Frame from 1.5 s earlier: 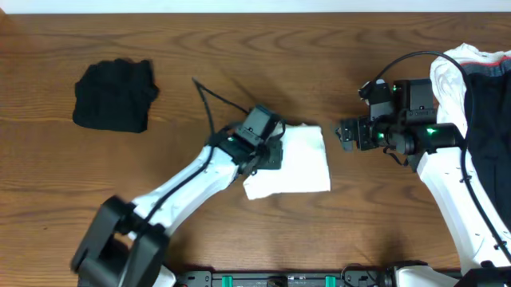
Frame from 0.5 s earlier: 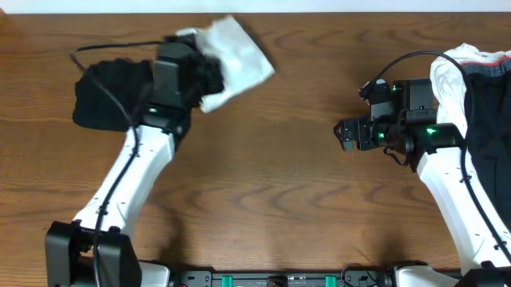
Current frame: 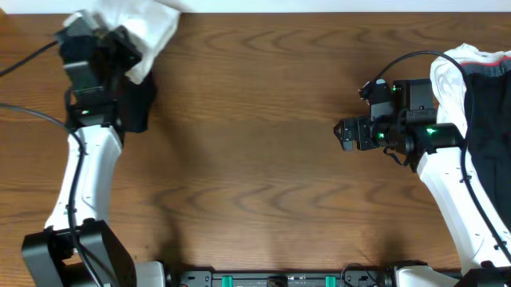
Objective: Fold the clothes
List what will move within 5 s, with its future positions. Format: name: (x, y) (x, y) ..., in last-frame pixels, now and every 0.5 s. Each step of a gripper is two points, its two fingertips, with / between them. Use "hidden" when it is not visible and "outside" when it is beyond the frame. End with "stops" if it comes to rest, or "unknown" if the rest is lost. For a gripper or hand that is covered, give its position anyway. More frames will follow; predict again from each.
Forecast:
folded white cloth: (128, 37) (120, 60) (113, 83) (112, 90) stops
robot's left gripper: (114, 33)/(118, 30) (87, 68)/(89, 64) (102, 92)/(103, 88) (106, 119)/(113, 94) (80, 98)/(84, 81) (111, 92)/(111, 92) (135, 111)/(135, 111) (105, 72)/(106, 70) (90, 96)/(90, 95) (81, 99)/(81, 98) (108, 57)/(109, 56)

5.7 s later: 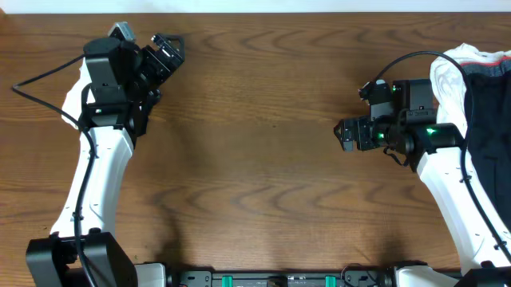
robot's right gripper: (335, 130)/(371, 123) (335, 130)/(371, 123) (335, 129)/(371, 123) (343, 122)/(383, 113) (371, 168)/(423, 146) (357, 179)/(403, 158) (361, 160)/(408, 148) (362, 160)/(406, 154) stops

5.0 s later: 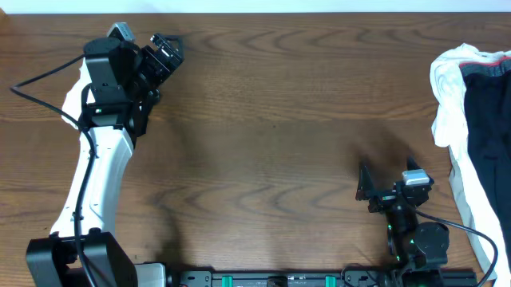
robot's left gripper: (157, 62)/(179, 38) (152, 66)/(175, 42) (135, 71)/(163, 54) (134, 131)/(172, 133) (164, 162)/(195, 162) (150, 161)/(182, 156) (145, 161)/(185, 160) stops

